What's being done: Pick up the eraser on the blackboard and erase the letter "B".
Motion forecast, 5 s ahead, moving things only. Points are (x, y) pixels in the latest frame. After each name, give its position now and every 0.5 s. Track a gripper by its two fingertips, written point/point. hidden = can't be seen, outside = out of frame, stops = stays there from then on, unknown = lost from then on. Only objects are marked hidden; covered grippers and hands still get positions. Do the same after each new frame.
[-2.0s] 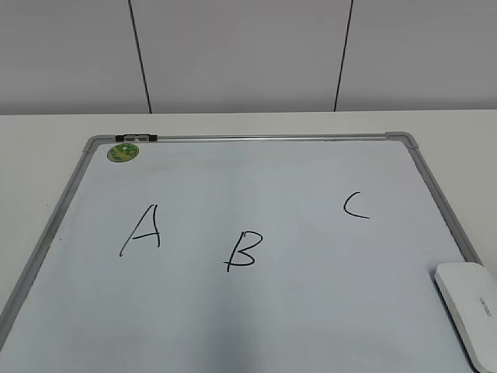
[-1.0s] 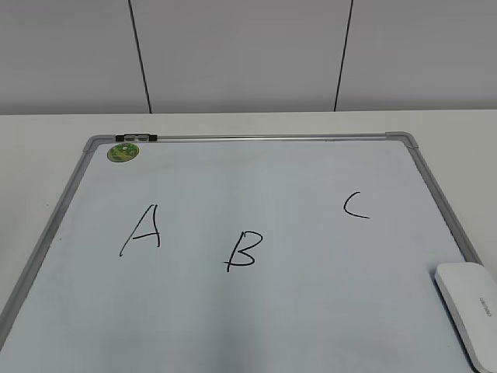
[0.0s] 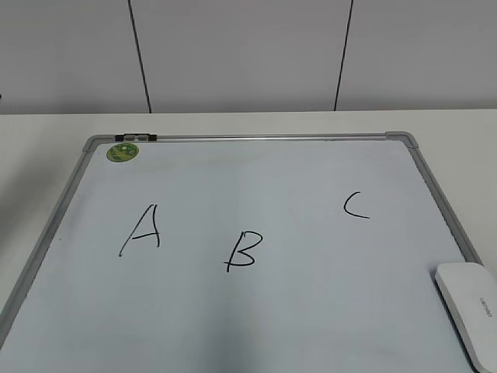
robot's left gripper: outside/(7, 130) (24, 146)/(43, 146) (37, 178)/(55, 178) (49, 203)/(66, 204) (52, 207)/(68, 207) (62, 207)/(64, 207) stops
robot's right gripper: outside outside outside outside outside outside outside outside (491, 314)/outside (481, 322)/outside (463, 304)/outside

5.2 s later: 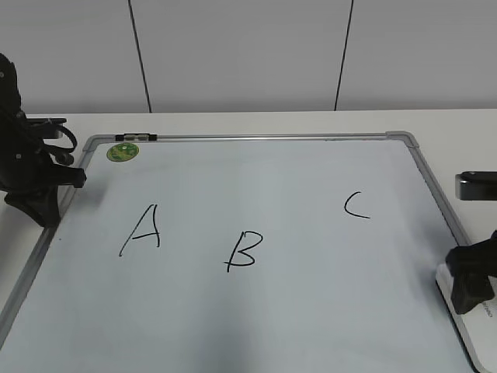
white board eraser: (477, 317) (477, 317) (477, 317) (474, 312) (471, 307) (448, 258) (371, 243) (327, 234) (296, 232) (294, 241) (286, 247)
robot's right gripper: (462, 310)/outside (447, 317)/outside (452, 314)/(495, 310) (454, 314)/(495, 310) (448, 299)/(490, 296) (421, 249)/(463, 245) (343, 238)/(379, 228) (285, 219)/(318, 207) (270, 226)/(303, 215) (269, 236)/(301, 225) (257, 246)/(288, 231)

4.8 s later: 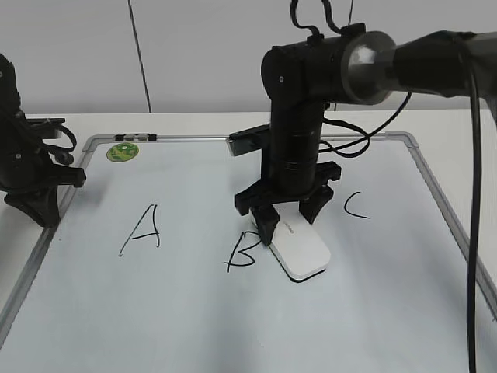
white board eraser: (292, 243) (276, 252) (259, 264) (239, 273) (255, 258) (280, 239) (331, 229) (404, 227) (451, 226) (454, 223) (449, 222)
robot's right gripper: (264, 242)/(296, 228) (249, 251)/(281, 235) (231, 266)/(263, 247) (205, 271)/(239, 250) (215, 262)/(248, 242) (245, 240)/(276, 224) (293, 203)/(325, 190) (384, 197)/(423, 187) (424, 217)/(464, 217) (428, 215)/(468, 214) (423, 211)/(462, 211)

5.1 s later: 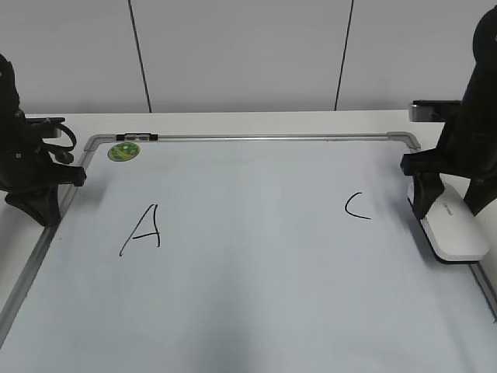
white board eraser: (448, 222) (440, 231) stops
robot's left gripper: (66, 207)/(68, 207) (66, 207)/(68, 207) (66, 207)/(68, 207) (60, 205)/(72, 204) (37, 174)/(76, 173) (13, 137)/(56, 135) outside outside outside stops
robot's right gripper: (422, 215)/(461, 215) (413, 225)/(451, 224) (410, 223)/(452, 223) (423, 222)/(467, 220) (422, 202)/(466, 200) (427, 178)/(473, 178) (437, 196)/(492, 192) outside outside stops

